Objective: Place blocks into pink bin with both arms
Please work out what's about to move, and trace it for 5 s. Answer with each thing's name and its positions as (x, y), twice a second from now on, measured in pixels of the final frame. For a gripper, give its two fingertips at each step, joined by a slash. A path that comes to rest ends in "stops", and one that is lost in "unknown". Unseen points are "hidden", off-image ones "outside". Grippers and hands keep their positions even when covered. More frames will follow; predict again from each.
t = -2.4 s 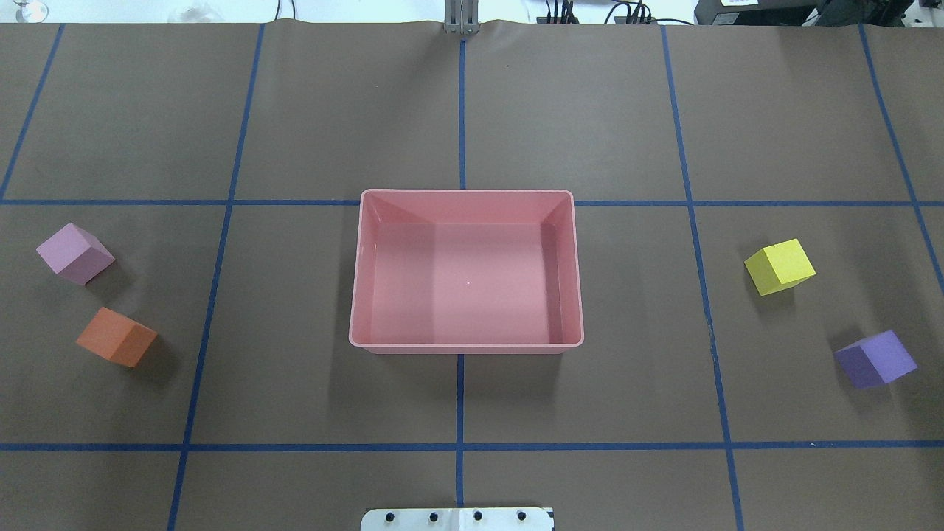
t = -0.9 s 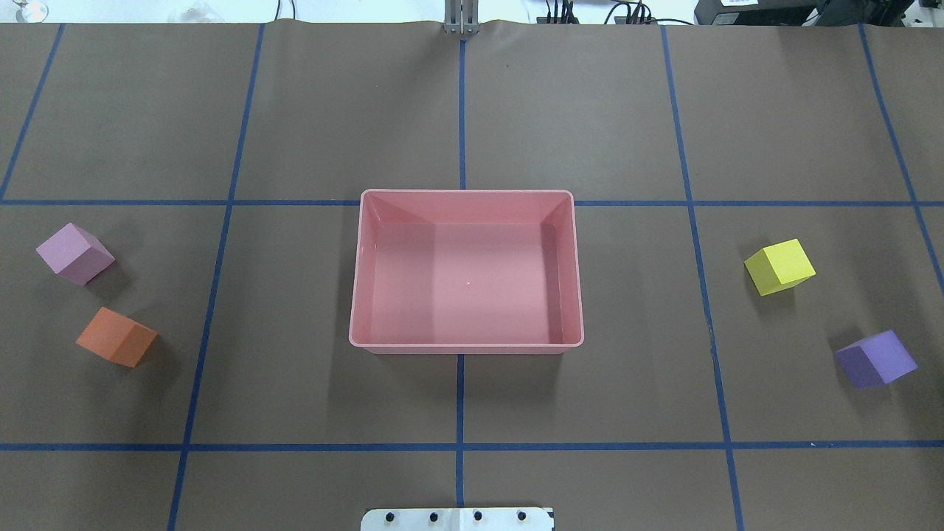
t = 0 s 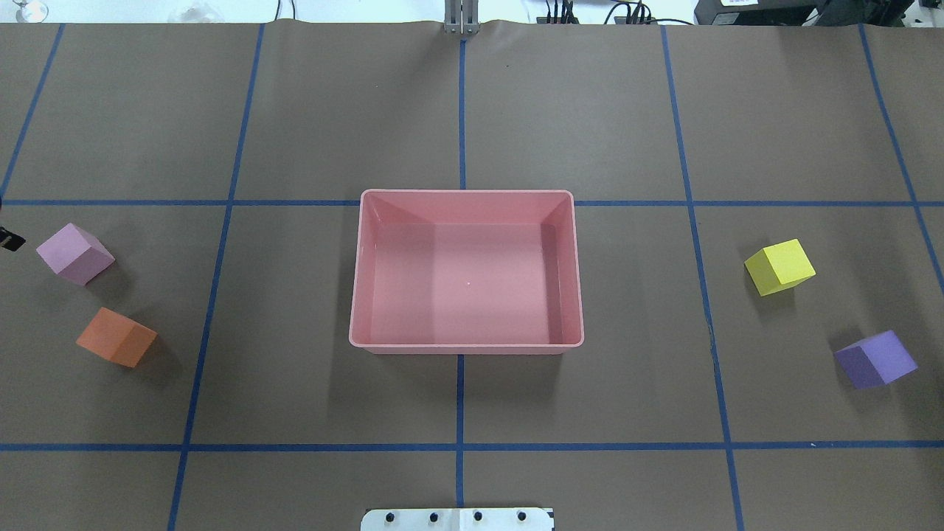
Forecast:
pink block: (75, 254) (75, 254) (75, 254) (75, 254) (114, 236) (191, 199) (329, 203) (414, 246) (446, 260) stops
robot's left gripper: outside/(17, 244) (17, 215)/(46, 248) (39, 224)/(68, 256) (54, 235)/(85, 266) (75, 240)/(95, 262) (150, 192)/(175, 201) (318, 201)/(348, 196) (412, 247)/(446, 243) (390, 253)/(449, 248) (221, 228)/(280, 245) (62, 180)/(108, 215)
robot's right gripper: outside outside outside outside outside outside outside outside outside (868, 207)/(925, 206) (783, 229)/(837, 218)

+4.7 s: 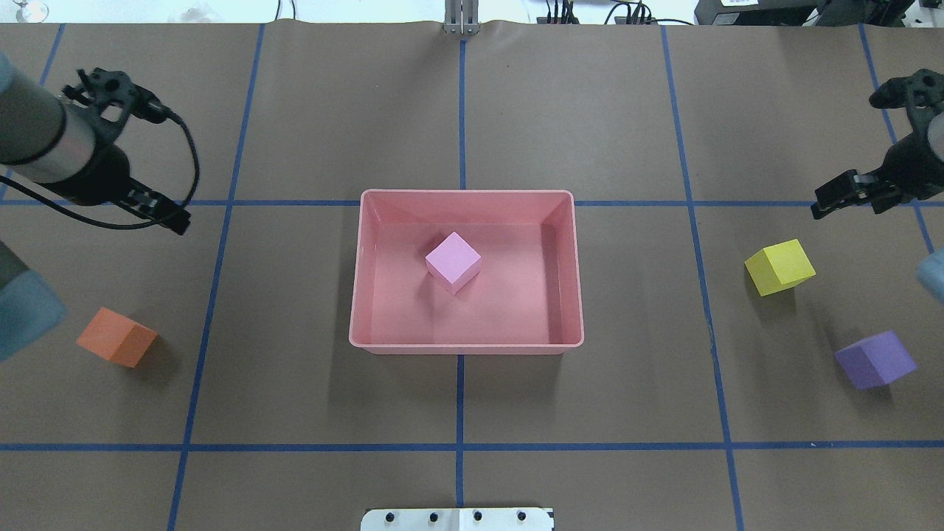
yellow block: (779, 267) (779, 267) (779, 267) (759, 260) (735, 252) (657, 248) (533, 261) (503, 295) stops
robot's left gripper: (138, 203)/(194, 229) (36, 173)/(78, 210) (26, 171)/(67, 208) (25, 171)/(66, 209) (22, 175)/(63, 212) (23, 177)/(64, 213) (27, 179)/(70, 213) (34, 178)/(78, 209) (9, 215)/(55, 238) (30, 271)/(78, 290) (67, 315)/(117, 336)
robot's right gripper: (824, 211)/(881, 207) (771, 243)/(823, 230) (768, 264)/(820, 248) (767, 273)/(815, 258) (727, 253)/(759, 246) (614, 217)/(647, 222) (521, 250)/(557, 256) (493, 271)/(553, 281) (537, 228)/(601, 235) (630, 199)/(693, 195) (715, 224)/(772, 216)

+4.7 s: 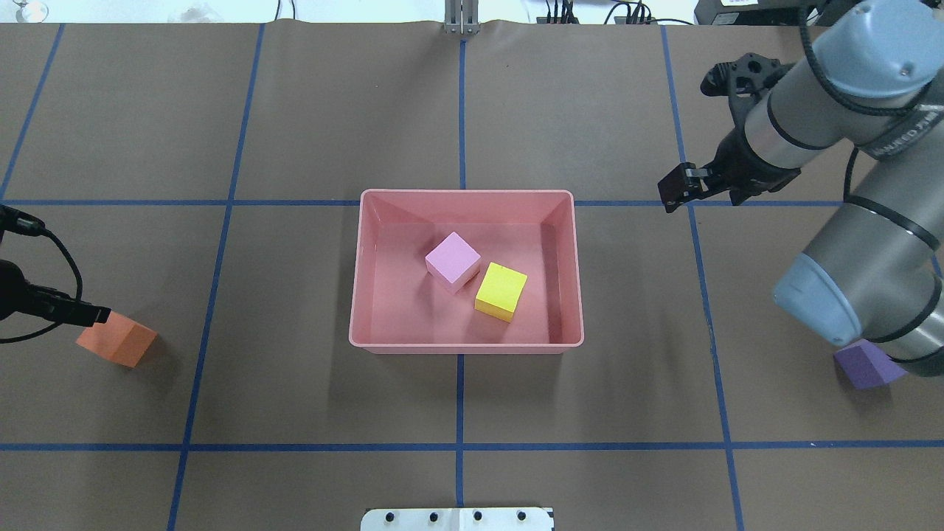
orange block: (116, 336) (116, 336) (116, 336) (119, 335) (174, 311) (264, 279) (359, 275) (416, 295) (435, 308) stops
robot's left gripper: (53, 293)/(103, 312) (73, 324)/(122, 345) (85, 325)/(133, 346) (104, 320)/(148, 339) (141, 308)/(174, 322) (255, 251)/(298, 259) (354, 260)/(398, 263) (371, 267)/(431, 269) (344, 261)/(409, 267) (231, 235)/(290, 258) (136, 219)/(185, 253)
robot's right gripper: (668, 204)/(729, 198) (736, 235)/(792, 227) (746, 241)/(802, 233) (748, 242)/(804, 235) (772, 249)/(828, 242) (871, 268)/(926, 254) (899, 284)/outside (904, 296)/outside (908, 301)/outside (903, 319)/outside (890, 343)/(939, 327)

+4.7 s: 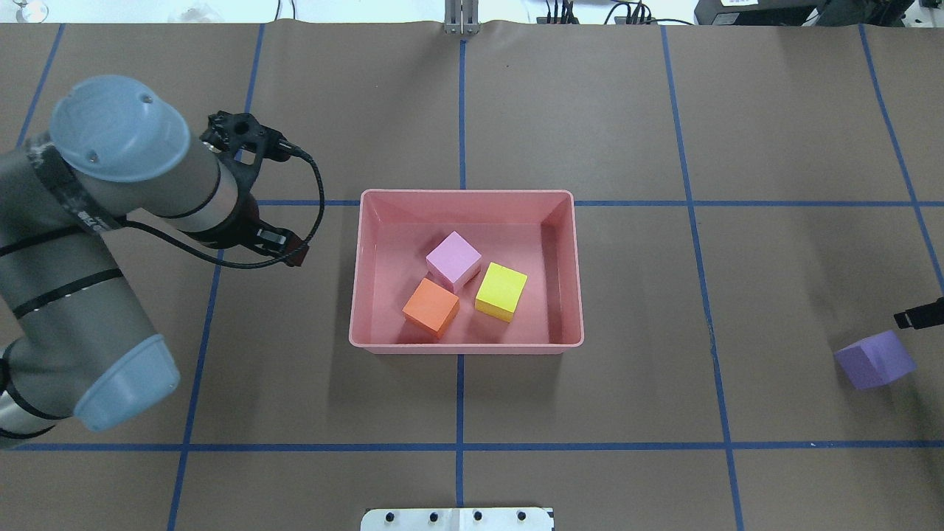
purple block: (875, 360) (876, 359) (877, 359) (876, 357) (832, 330) (776, 288) (687, 265) (597, 242) (548, 236) (545, 249) (541, 261)
robot's left gripper: (187, 223)/(243, 253) (121, 219)/(169, 254) (118, 220)/(165, 255) (117, 221)/(165, 254) (118, 222)/(166, 255) (120, 225)/(172, 253) (116, 227)/(169, 251) (111, 229)/(164, 253) (111, 230)/(164, 253) (112, 230)/(165, 253) (103, 228)/(156, 251)
robot's right gripper: (897, 330)/outside (883, 349)/(933, 333) (867, 362)/(917, 345) (860, 375)/(909, 356) (841, 366)/(873, 352) (759, 285)/(792, 281) (653, 202)/(695, 205) (549, 211)/(593, 218) (533, 226)/(575, 232) (522, 229)/(582, 237) (548, 207)/(611, 212)

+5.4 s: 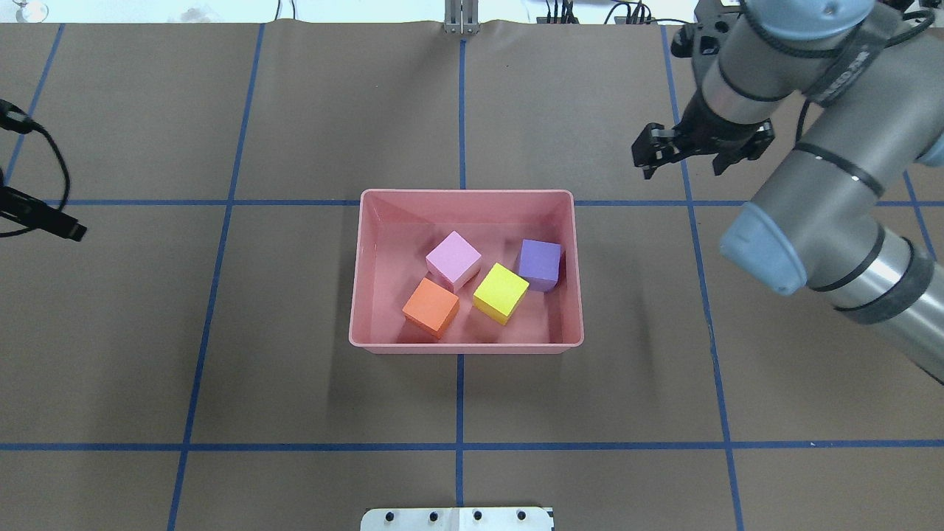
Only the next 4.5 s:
robot's left gripper: (34, 213)/(86, 236) outside outside outside outside outside stops
robot's right gripper: (645, 174)/(709, 171) (804, 157)/(866, 145) outside outside outside outside stops

